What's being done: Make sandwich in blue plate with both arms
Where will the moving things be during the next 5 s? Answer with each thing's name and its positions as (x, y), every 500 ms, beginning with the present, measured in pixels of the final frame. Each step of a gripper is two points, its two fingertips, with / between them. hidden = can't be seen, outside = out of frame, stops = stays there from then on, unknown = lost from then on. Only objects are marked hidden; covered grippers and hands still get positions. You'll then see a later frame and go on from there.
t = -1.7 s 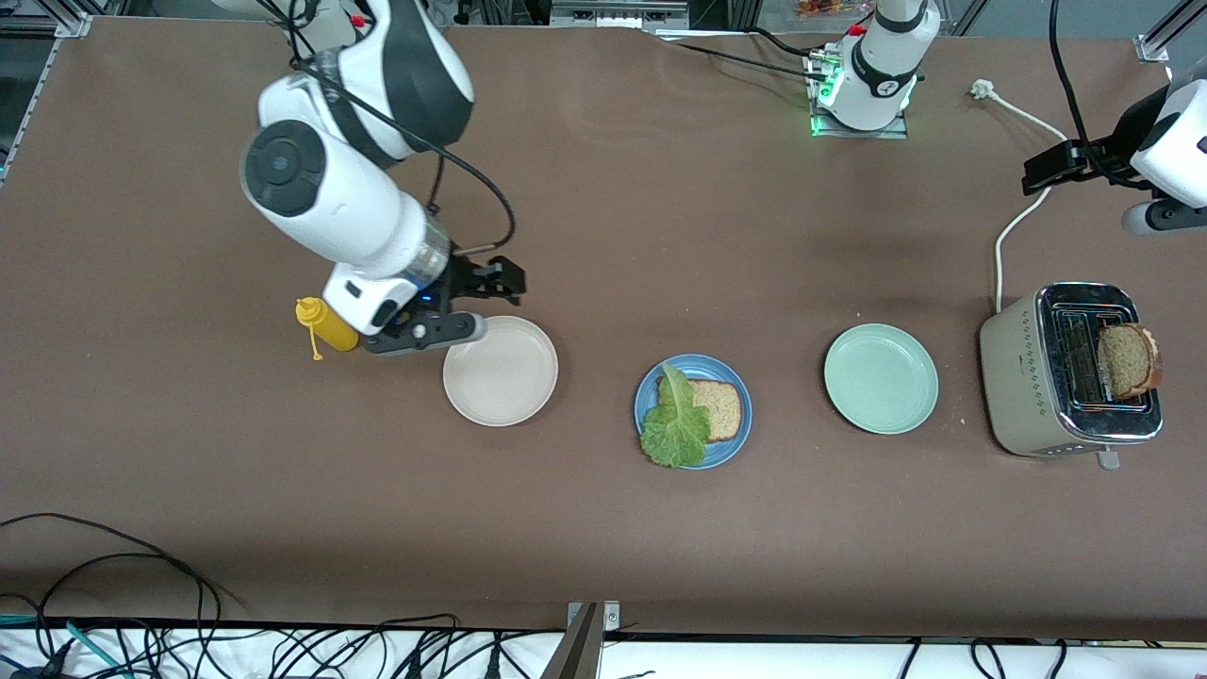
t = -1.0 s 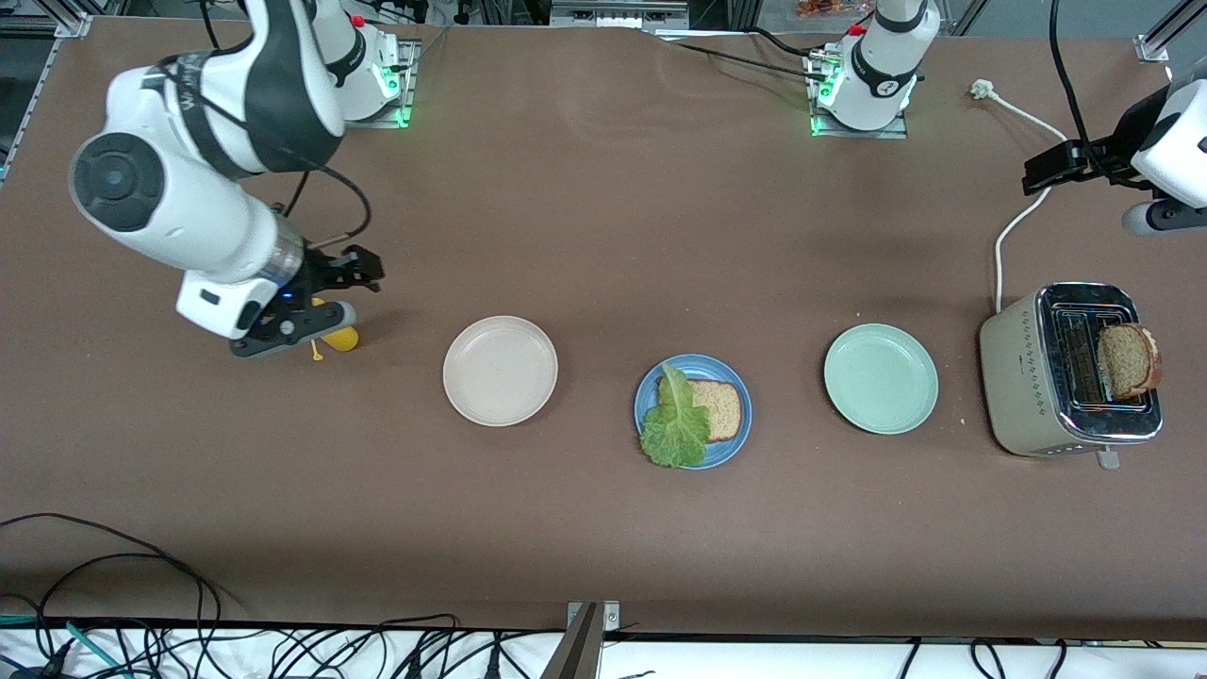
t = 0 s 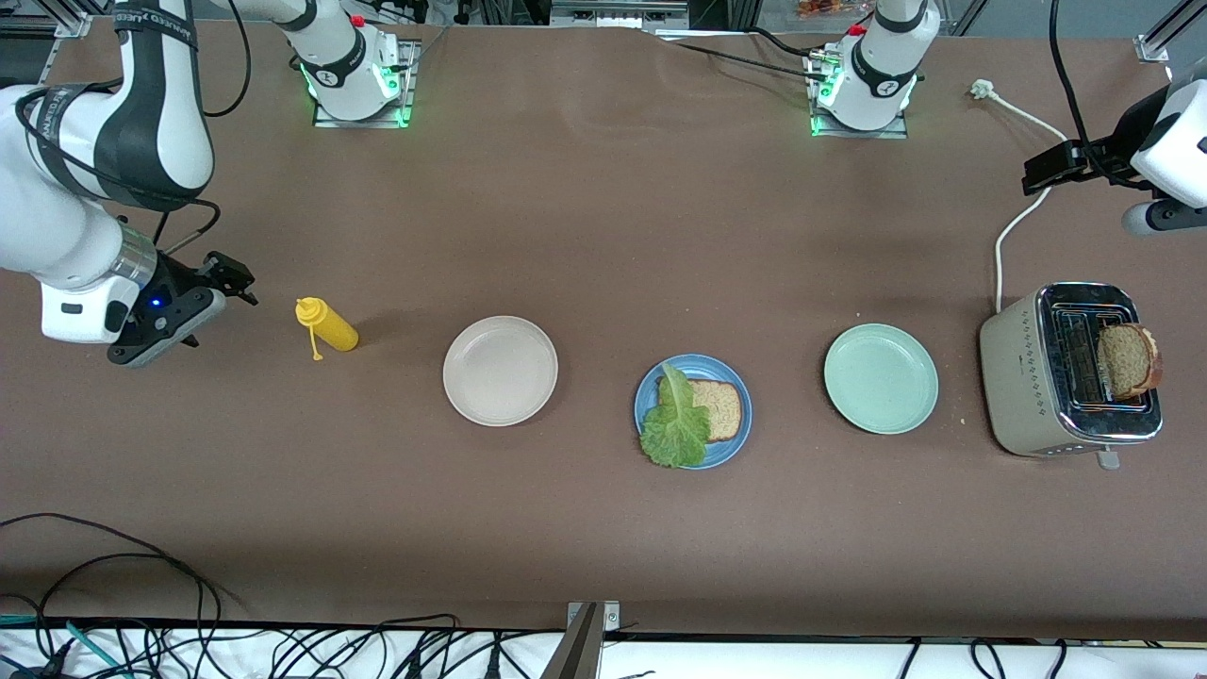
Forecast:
robot's right gripper: (195, 339)/(250, 301) (193, 343)/(247, 304) (205, 344)/(255, 304) (195, 345)/(241, 303) (204, 345)/(243, 299) (214, 336)/(245, 287) (225, 329)/(250, 277) (231, 325)/(252, 272) (240, 320)/(259, 267) (246, 318)/(264, 266) (258, 314)/(274, 262)

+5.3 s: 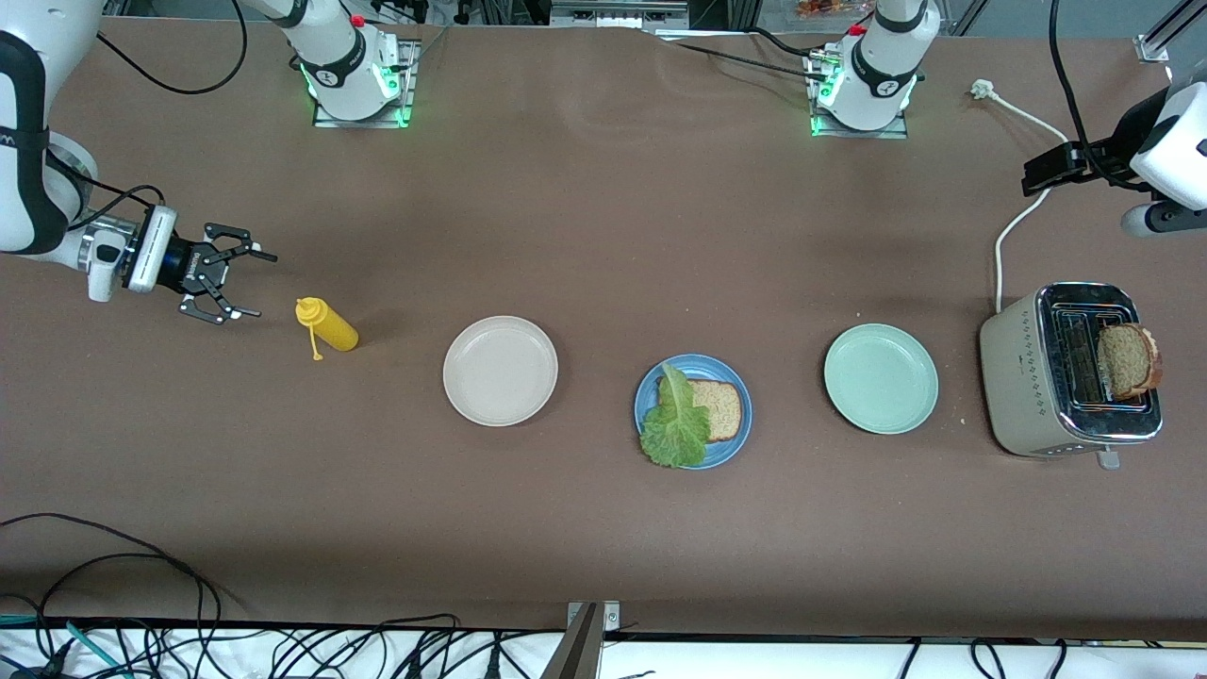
yellow mustard bottle: (328, 324) (328, 324) (328, 324) (328, 324) (328, 324) (328, 324) (327, 331) (324, 347) (320, 363) (321, 381) (325, 400)
robot's right gripper: (262, 312)/(277, 261) (267, 308)/(280, 258) (280, 308)/(293, 258) (297, 318)/(312, 270) (301, 331)/(319, 284) (311, 340)/(328, 293) (329, 350)/(347, 302) (347, 347)/(357, 318) (351, 364)/(353, 356) (362, 390)/(363, 388) (364, 403)/(364, 401)

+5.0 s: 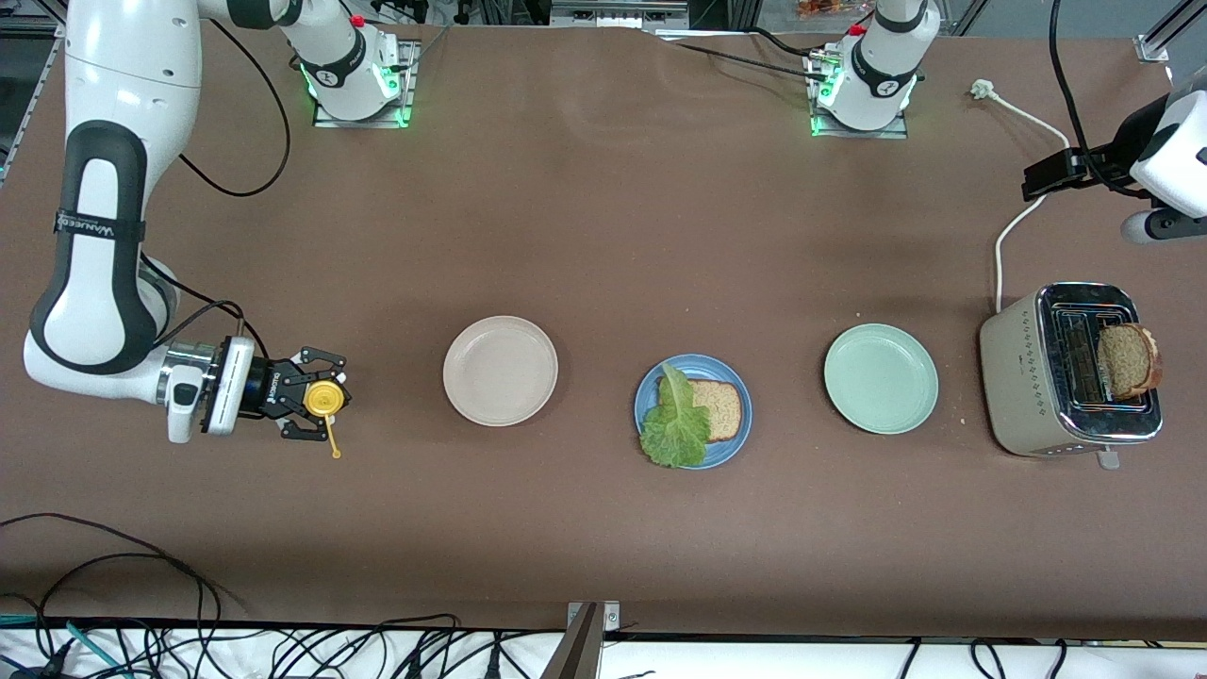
yellow mustard bottle: (324, 398) (343, 400) (355, 388) (373, 373) (388, 351) (433, 329) (508, 327) (537, 334) (556, 342) (576, 350) (578, 352)
robot's right gripper: (363, 402)/(364, 400) (382, 405)/(383, 402) (379, 392)/(380, 389) (385, 379)/(387, 376) (410, 371)/(412, 369) (450, 361)/(452, 359) (525, 356)/(526, 354) (562, 359)/(562, 358) (590, 365)/(590, 363) (587, 375)/(586, 374) (589, 380)/(589, 379)

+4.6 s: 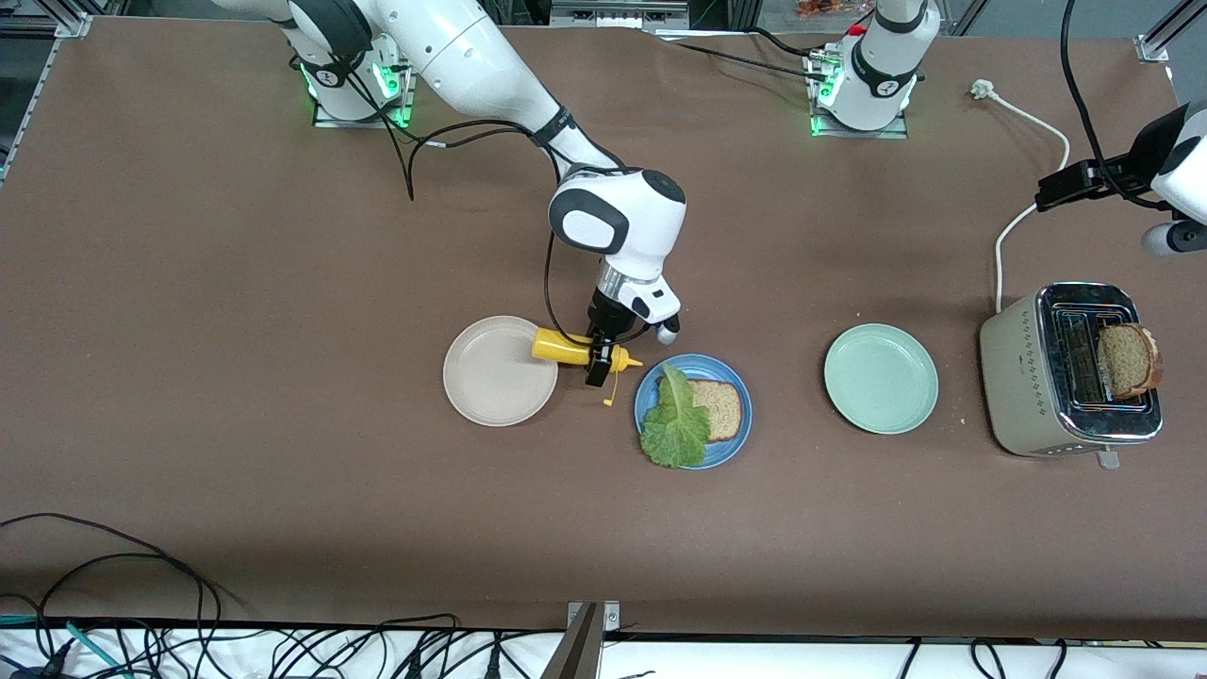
yellow mustard bottle: (579, 351) (578, 352) (576, 354) (570, 355) (543, 360) (441, 354) (361, 349) (312, 344) (309, 335) (319, 323) (329, 311)
robot's left gripper: (1041, 202)/(1119, 191) (1040, 202)/(1118, 191) (1039, 202)/(1118, 191) (1039, 202)/(1118, 191) (1039, 202)/(1118, 191) (1059, 220)/(1142, 206) (1070, 248)/(1151, 232) (1118, 297)/(1194, 289) (1143, 330)/outside (1113, 341)/(1176, 344) (1113, 344)/(1156, 346)
robot's right gripper: (587, 377)/(586, 376) (589, 380)/(589, 379) (582, 382)/(581, 381) (583, 385)/(583, 383) (559, 392)/(559, 390) (471, 386)/(472, 384) (379, 365)/(381, 363) (342, 359)/(344, 357) (330, 333)/(331, 331) (334, 312)/(334, 310) (357, 301)/(357, 299)

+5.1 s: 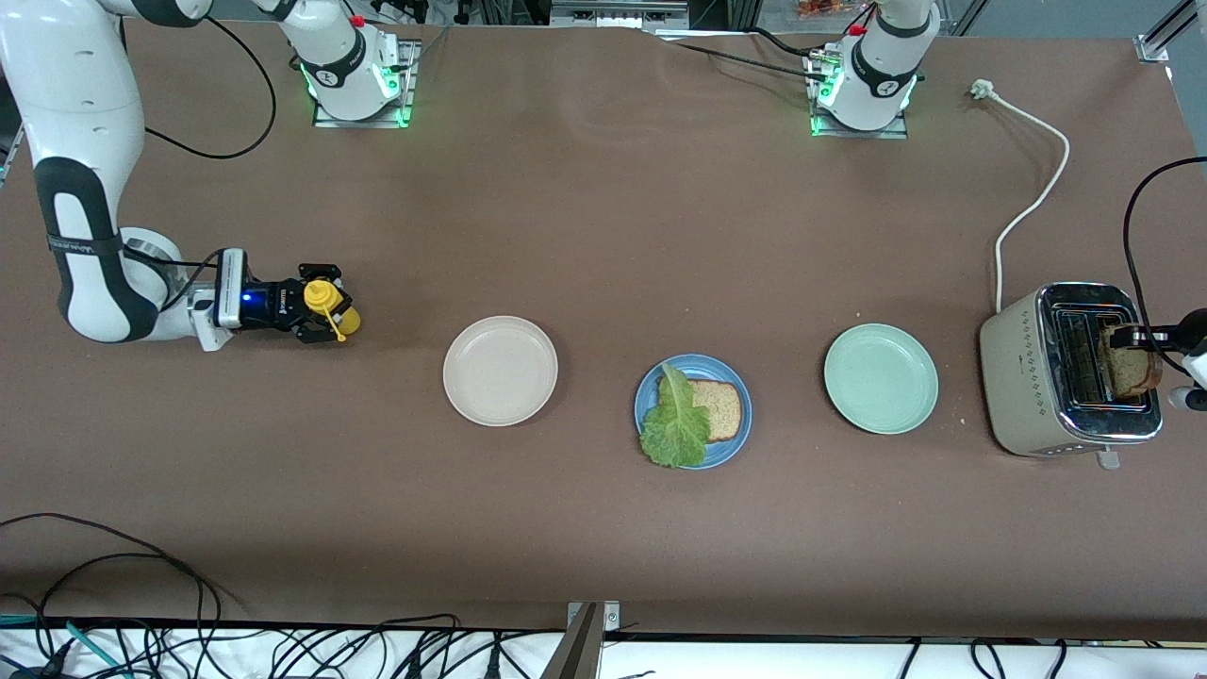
toasted bread slice: (1128, 360) (1138, 351) (1159, 331) (1154, 297) (1074, 313) (977, 332) (871, 357) (771, 392) (708, 412) (689, 415) (686, 420)
robot's left gripper: (1114, 341)/(1148, 343) (1122, 333)/(1131, 334) (1180, 298)/(1187, 298) (1184, 260)/(1191, 260) (1098, 277)/(1104, 278) (1003, 303)/(1006, 305) (897, 320)/(900, 321) (782, 373)/(785, 373) (704, 385)/(708, 385) (690, 390)/(694, 390) (699, 397)/(708, 395)
robot's right gripper: (362, 299)/(362, 297) (354, 294)/(354, 292) (357, 296)/(356, 292) (353, 311)/(353, 279) (330, 321)/(329, 271) (295, 321)/(291, 269) (226, 311)/(220, 254) (171, 291)/(183, 239) (125, 296)/(181, 260) (130, 292)/(204, 272) (168, 300)/(242, 289)

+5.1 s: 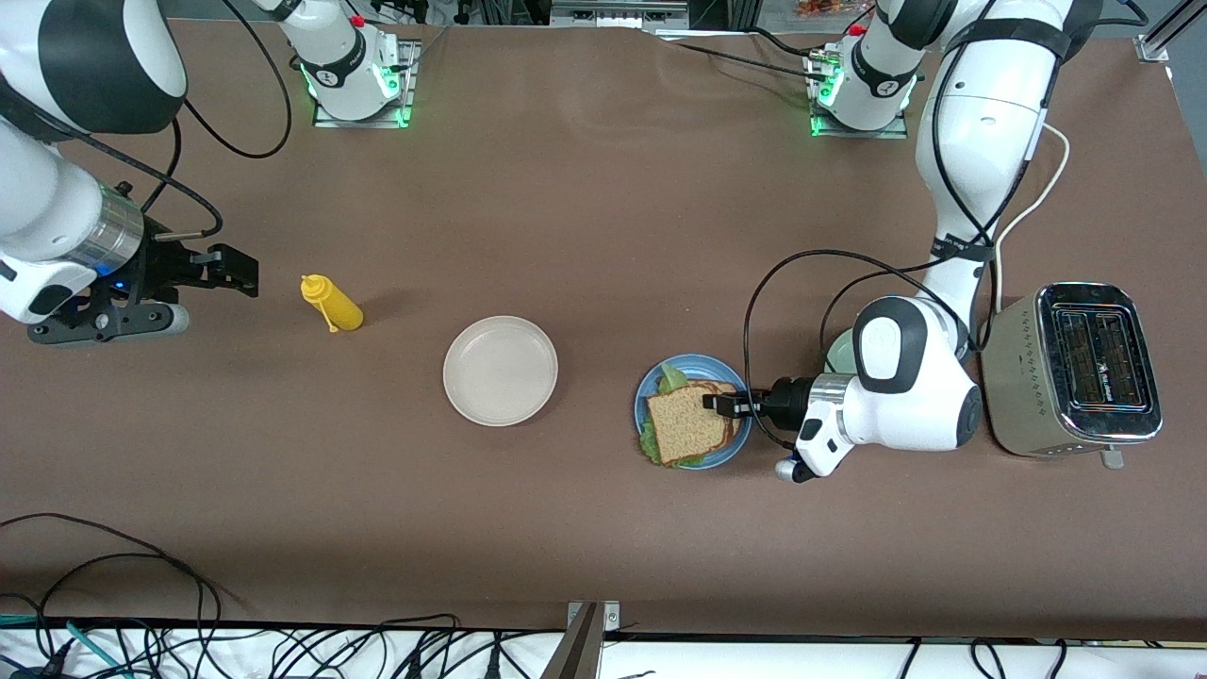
robot's left gripper: (702, 399)/(713, 397) (702, 401)/(735, 395) (711, 402)/(746, 393) (755, 396)/(795, 393) (877, 359)/(933, 369) (940, 336)/(1009, 351) (1009, 289)/(1090, 300) (1065, 230)/(1149, 235) (1050, 227)/(1128, 231) (1034, 223)/(1108, 222) (1022, 218)/(1096, 217)
robot's right gripper: (177, 299)/(251, 291) (175, 300)/(247, 294) (149, 302)/(220, 300) (116, 293)/(185, 294) (112, 291)/(181, 293) (101, 301)/(170, 304) (99, 303)/(169, 306) (95, 308)/(164, 311) stops

